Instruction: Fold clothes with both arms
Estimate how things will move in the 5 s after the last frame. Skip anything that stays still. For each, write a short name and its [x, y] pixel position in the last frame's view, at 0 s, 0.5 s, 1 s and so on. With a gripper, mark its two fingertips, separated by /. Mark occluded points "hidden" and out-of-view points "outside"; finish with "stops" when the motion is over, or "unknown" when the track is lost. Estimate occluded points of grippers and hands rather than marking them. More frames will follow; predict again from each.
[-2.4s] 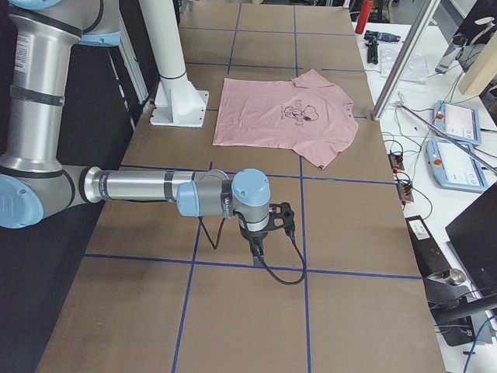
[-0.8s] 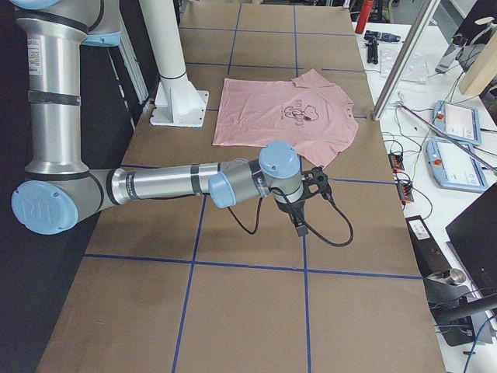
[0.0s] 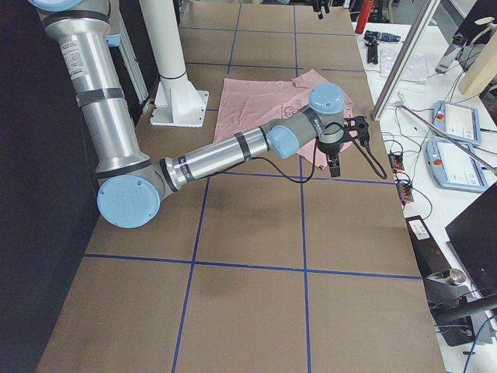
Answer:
robot's left gripper: [327, 15]/[320, 21] [325, 28]/[320, 34] [324, 29]/[319, 35] [323, 31]/[317, 38] [323, 32]/[317, 38] [322, 32]/[317, 38] [322, 32]/[317, 38] [322, 32]/[317, 38] [322, 32]/[317, 38] [322, 32]/[317, 38] [321, 36]/[315, 42]
robot's right gripper: [329, 152]/[334, 175] [330, 138]/[331, 156] [329, 148]/[329, 163] [327, 160]/[327, 171] [326, 161]/[326, 170] [323, 161]/[323, 170] [322, 163]/[322, 171] [325, 160]/[325, 160] [323, 132]/[323, 133] [323, 125]/[323, 125] [327, 117]/[325, 123]

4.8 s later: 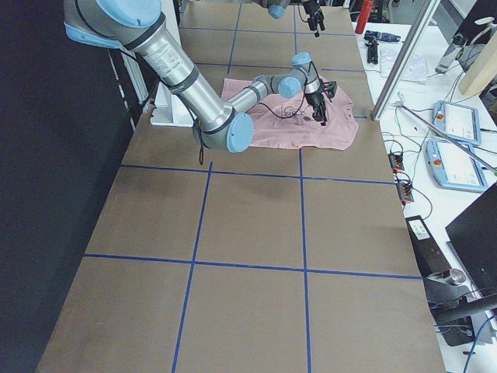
robot's left gripper: [322, 33]/[317, 39] [319, 41]/[314, 48] [316, 54]/[315, 58] [315, 64]/[315, 68] [316, 67]/[316, 71] [315, 69]/[315, 73] [313, 71]/[313, 74] [313, 72]/[313, 74] [313, 73]/[313, 73] [317, 72]/[317, 72] [321, 75]/[321, 75]
robot's right gripper: [325, 123]/[324, 125] [330, 110]/[328, 121] [330, 119]/[334, 134] [328, 122]/[332, 137] stops

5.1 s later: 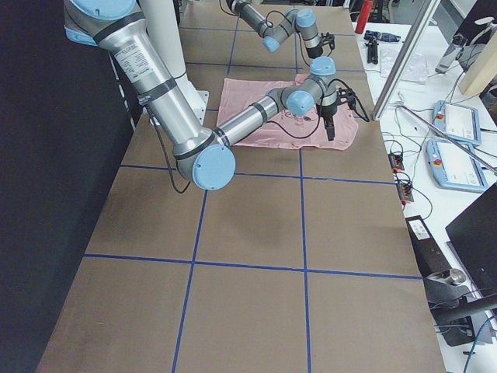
robot's left gripper: [321, 76]/[321, 76] [318, 85]/[318, 85] [317, 87]/[317, 88] [309, 75]/[307, 83] [293, 63]/[289, 70] [271, 64]/[267, 69] [247, 76]/[244, 81] [237, 78]/[234, 82] [231, 80]/[229, 84] stops
robot's right gripper: [327, 125]/[331, 140] [327, 125]/[330, 141] [327, 125]/[330, 140] [323, 120]/[325, 136] [292, 110]/[290, 126] [248, 117]/[243, 132] [229, 120]/[223, 133] stops

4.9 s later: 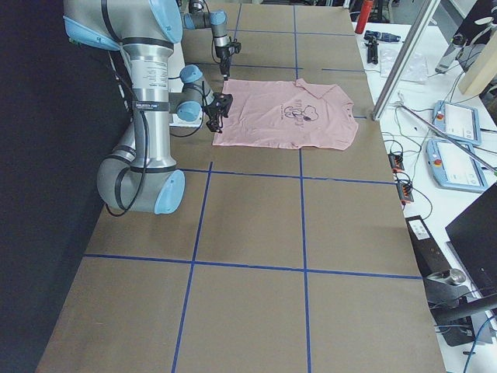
pink printed T-shirt: [285, 115] [285, 115] [285, 115] [285, 115] [285, 115] [285, 115] [285, 115] [284, 114] [282, 112] [280, 110] [274, 108]
robot's left gripper: [228, 79]/[226, 83] [227, 80]/[226, 84] [226, 82]/[226, 83] [226, 82]/[226, 83] [226, 82]/[226, 82] [226, 82]/[226, 82] [226, 82]/[226, 82] [225, 82]/[225, 82] [225, 82]/[225, 82] [221, 76]/[221, 76] [209, 48]/[209, 48]
robot's right gripper: [227, 119]/[221, 133] [226, 119]/[221, 133] [227, 119]/[221, 133] [227, 119]/[221, 134] [224, 126]/[218, 138] [218, 135]/[213, 146] [216, 139]/[212, 148] [216, 141]/[213, 146] [216, 142]/[216, 142] [214, 129]/[214, 129] [203, 102]/[203, 102]

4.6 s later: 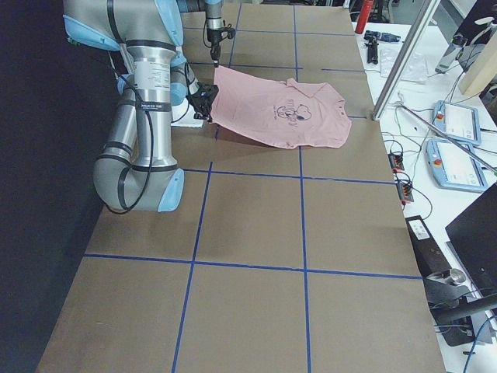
pink printed T-shirt: [280, 110] [271, 107] [268, 106] [274, 109] [280, 111] [284, 112] [287, 113] stops
robot's left gripper: [217, 69]/[217, 69] [210, 44]/[209, 44] [227, 49]/[227, 49] [258, 49]/[258, 49] [284, 54]/[284, 55] [303, 67]/[303, 67] [308, 74]/[308, 74] [307, 70]/[305, 74] [296, 58]/[291, 66] [267, 68]/[264, 74] [259, 79]/[258, 84]
robot's right gripper: [211, 121]/[211, 121] [203, 98]/[203, 98] [223, 93]/[223, 94] [261, 102]/[261, 102] [292, 115]/[292, 115] [316, 130]/[316, 130] [321, 139]/[321, 139] [322, 132]/[320, 136] [316, 120]/[314, 133] [312, 117]/[311, 132] [312, 117]/[311, 131]

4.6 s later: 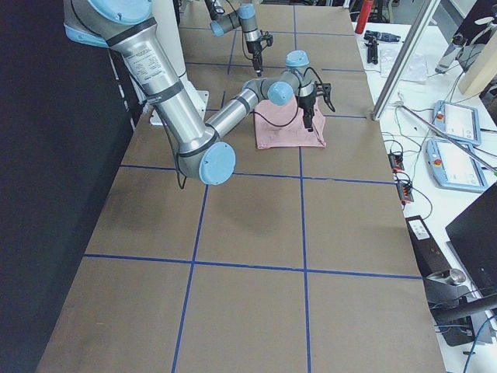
pink printed T-shirt: [288, 113] [288, 113] [288, 113] [288, 113] [288, 109] [301, 100] [317, 93] stops
robot's left gripper: [262, 73]/[260, 78] [259, 80]/[258, 85] [259, 82]/[258, 85] [259, 82]/[259, 83] [277, 73]/[277, 74] [311, 68]/[311, 68] [339, 62]/[339, 62] [338, 57]/[336, 63] [334, 53]/[330, 63] [330, 59]/[325, 68] [328, 59]/[324, 68]
robot's right gripper: [312, 117]/[311, 131] [312, 117]/[311, 131] [312, 117]/[311, 131] [312, 117]/[311, 131] [312, 118]/[311, 132] [312, 119]/[310, 133] [312, 119]/[310, 133] [310, 116]/[307, 130] [300, 108]/[294, 119] [296, 108]/[290, 115] [290, 112]/[284, 119]

